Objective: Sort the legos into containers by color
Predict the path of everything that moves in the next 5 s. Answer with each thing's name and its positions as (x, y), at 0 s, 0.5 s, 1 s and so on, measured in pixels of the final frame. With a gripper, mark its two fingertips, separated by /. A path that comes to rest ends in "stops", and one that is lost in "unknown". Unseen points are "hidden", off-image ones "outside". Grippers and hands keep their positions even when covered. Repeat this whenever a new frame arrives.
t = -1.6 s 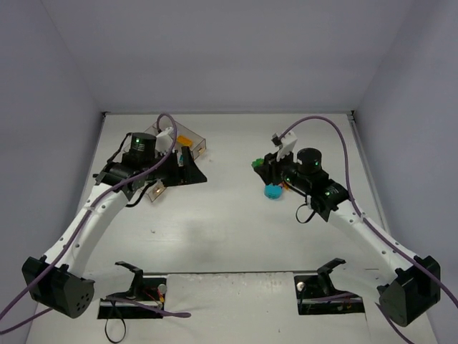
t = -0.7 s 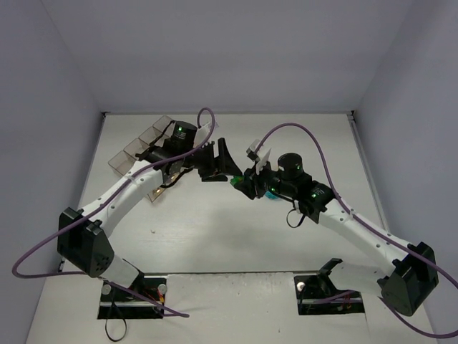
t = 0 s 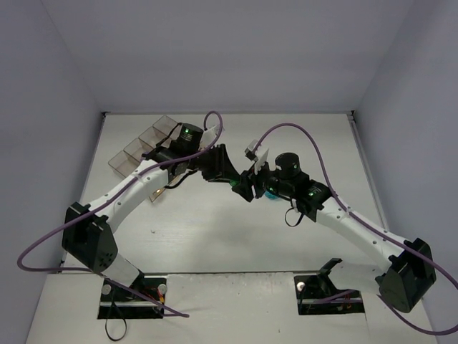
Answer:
green lego brick: (235, 182) (180, 179) (147, 180) (150, 186) (151, 187) hidden hidden hidden hidden hidden (151, 187)
rounded yellow lego: hidden hidden hidden hidden (273, 178) (273, 178) (273, 178) hidden hidden hidden (245, 178)
rounded teal lego: (273, 191) (273, 191) (273, 191) (273, 191) (273, 191) (273, 191) (273, 191) (272, 192) (270, 194) (262, 193) (255, 195)
robot's left gripper: (238, 181)/(241, 181) (169, 171)/(173, 170) (141, 178)/(147, 175) (139, 177)/(150, 172) (164, 178)/(178, 175) (166, 191)/(180, 190) (166, 190)/(181, 189) (168, 190)/(182, 189) (168, 190)/(182, 189) (181, 177)/(195, 175) (218, 176)/(230, 173)
robot's right gripper: (232, 188)/(238, 180) (232, 187)/(246, 175) (242, 188)/(258, 177) (254, 187)/(269, 181) (274, 181)/(290, 183) (279, 181)/(292, 186) (263, 183)/(283, 188) (261, 184)/(280, 189) (264, 184)/(277, 187) (245, 189)/(258, 184) (238, 191)/(249, 182)

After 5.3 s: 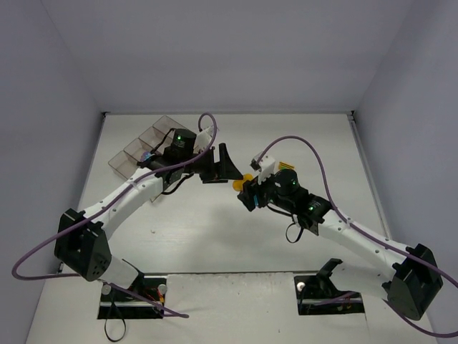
rounded yellow lego: (243, 182) (245, 184) (244, 186) (201, 141) (184, 135) (194, 144) (194, 145) (194, 146) hidden hidden (194, 146)
rounded teal lego: (254, 198) (257, 201) (257, 203) (260, 208) (260, 208) (259, 206) (250, 187) (239, 173) (237, 174) (238, 175) (234, 182)
robot's left gripper: (231, 180)/(243, 177) (238, 187)/(250, 185) (243, 187)/(247, 186) (199, 138)/(203, 136) (183, 135)/(187, 133) (180, 135)/(190, 129) (196, 151)/(205, 147) (213, 179)/(223, 180) (228, 176)/(238, 177) (234, 173)/(241, 173) (236, 174)/(240, 174)
robot's right gripper: (238, 196)/(249, 186) (240, 197)/(251, 188) (240, 200)/(251, 191) (244, 205)/(255, 196) (246, 204)/(258, 196) (246, 203)/(258, 196) (240, 183)/(253, 177) (232, 162)/(245, 164) (229, 162)/(241, 169) stops

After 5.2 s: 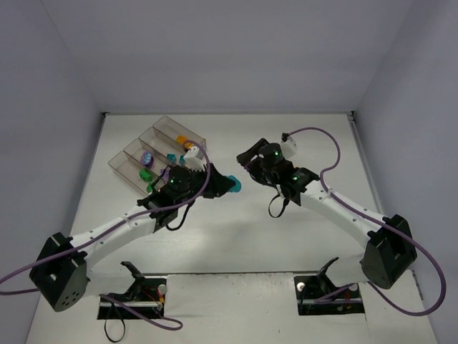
rounded teal lego: (233, 184) (209, 175) (181, 156) (175, 155) (175, 152) hidden hidden hidden hidden (175, 152) (175, 152)
purple lego brick: (246, 166) hidden hidden hidden hidden hidden hidden hidden hidden (165, 164) (158, 166)
robot's left gripper: (231, 181)/(235, 182) (192, 161)/(196, 160) (175, 142)/(179, 141) (169, 150)/(183, 147) (202, 147)/(216, 144) (231, 178)/(243, 176) (240, 192)/(252, 191) (248, 191)/(251, 191) (219, 176)/(223, 175) (159, 157)/(164, 156) (153, 162)/(167, 158)
robot's right gripper: (238, 158)/(248, 168) (252, 159)/(263, 167) (258, 176)/(272, 180) (256, 181)/(270, 181) (250, 187)/(261, 178) (239, 192)/(247, 180) (236, 196)/(244, 183) (237, 195)/(245, 183) (234, 195)/(250, 177) (241, 191)/(261, 177) (254, 182)/(278, 176)

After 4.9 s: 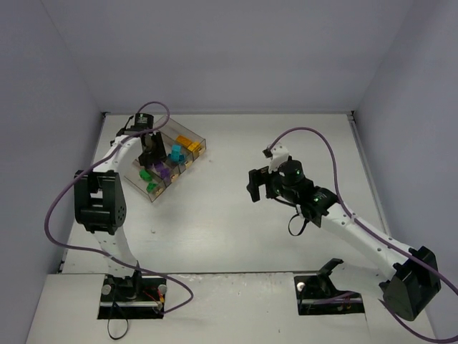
green lego brick: hidden hidden hidden hidden hidden (250, 171) (247, 173) (246, 175) (238, 174) (170, 159) (136, 174)
small yellow lego: hidden (286, 186) (286, 186) (285, 184) hidden (253, 176) (251, 178) (249, 178) (247, 179) stops
robot's left gripper: (156, 163)/(164, 161) (151, 152)/(168, 147) (163, 174)/(181, 171) (162, 182)/(180, 178) (173, 177)/(190, 175) (214, 171)/(228, 170) (236, 172)/(251, 170) (246, 171)/(253, 170) (243, 171)/(247, 171) (167, 155)/(172, 153) (134, 171)/(138, 169)
robot's right gripper: (247, 187)/(269, 177) (272, 175)/(296, 178) (278, 179)/(293, 187) (284, 181)/(291, 187) (267, 173)/(274, 174) (250, 175)/(254, 171) (244, 180)/(248, 175) (244, 180)/(248, 175) (241, 182)/(245, 177) stops

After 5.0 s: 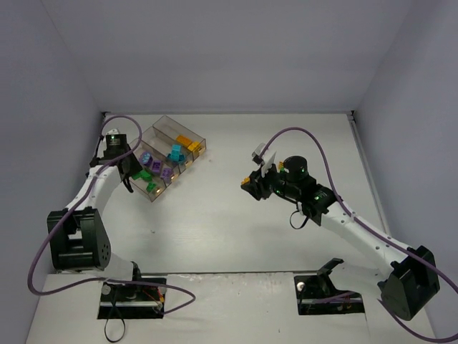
small yellow lego: (245, 181) (246, 182) (245, 183) (240, 180) (236, 181) (232, 179) (213, 155) (185, 133) (185, 141) (185, 141) hidden
robot's left gripper: (134, 171)/(138, 169) (128, 167)/(141, 161) (148, 151)/(163, 145) (220, 173)/(231, 171) (237, 183)/(248, 181) (242, 184)/(246, 183) (217, 153)/(221, 153) (184, 128)/(189, 127) (177, 131)/(190, 130) (176, 127)/(190, 124) (175, 147)/(190, 145)
robot's right gripper: (241, 185)/(245, 180) (241, 186)/(245, 181) (240, 188)/(244, 183) (235, 184)/(238, 179) (232, 184)/(235, 179) (231, 185)/(235, 178) (231, 184)/(247, 166) (243, 183)/(263, 172) (267, 170)/(288, 172) (278, 172)/(295, 178) (275, 172)/(292, 178)

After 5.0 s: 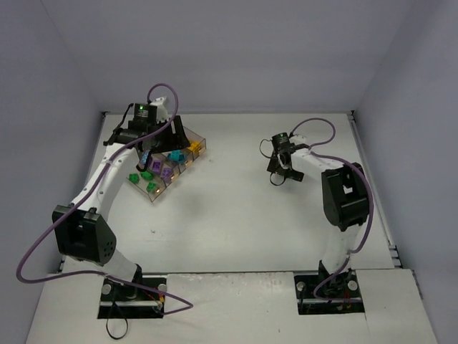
yellow lego with black stripes: hidden hidden hidden (228, 166) (223, 171) (221, 171) (205, 155) (178, 136) (167, 127) (171, 131) (170, 134)
green lego brick: hidden hidden hidden (232, 173) (227, 176) (226, 176) (228, 181) (234, 186) (238, 190) stops
robot's left gripper: (175, 147)/(190, 145) (175, 152)/(189, 149) (181, 155)/(194, 153) (205, 165)/(217, 163) (218, 174)/(228, 171) (222, 173)/(225, 172) (200, 148)/(203, 147) (177, 131)/(181, 129) (167, 123)/(170, 121) (166, 126)/(174, 121) (175, 130)/(183, 124)
robot's right gripper: (275, 172)/(292, 178) (278, 171)/(288, 175) (260, 174)/(270, 173) (229, 175)/(236, 168) (223, 181)/(229, 173) (222, 182)/(228, 174) (226, 190)/(233, 182) (231, 190)/(238, 182) (236, 192)/(243, 185) stops

